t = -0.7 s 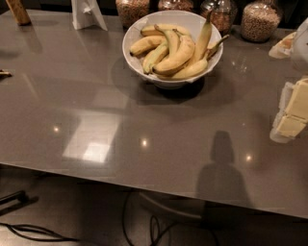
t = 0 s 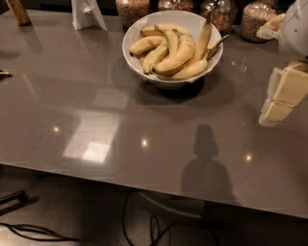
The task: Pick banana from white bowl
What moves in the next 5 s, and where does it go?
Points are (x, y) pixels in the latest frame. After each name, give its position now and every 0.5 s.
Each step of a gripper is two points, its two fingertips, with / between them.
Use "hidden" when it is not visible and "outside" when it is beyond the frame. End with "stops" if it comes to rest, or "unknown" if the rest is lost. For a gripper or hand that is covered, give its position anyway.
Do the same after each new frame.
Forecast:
robot gripper: (258, 35)/(265, 124) (219, 13)/(242, 103) (205, 6)/(235, 96) (191, 1)/(227, 85) (182, 0)/(223, 76) (175, 1)/(223, 67) (176, 0)/(227, 61) (176, 0)/(222, 54) (172, 10)/(212, 53) (168, 23)/(203, 55) (170, 35)/(199, 59)

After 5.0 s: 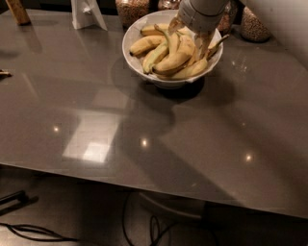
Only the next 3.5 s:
yellow banana: (178, 57) (178, 57) (178, 57) (177, 57) (176, 57) (176, 55) (179, 51) (183, 43)
robot gripper: (170, 35)/(199, 59) (169, 40)/(197, 62) (169, 43)/(197, 62) (172, 47)/(196, 62) (175, 49)/(194, 62) (176, 47)/(194, 59) (180, 40)/(197, 53) (184, 30)/(201, 45)

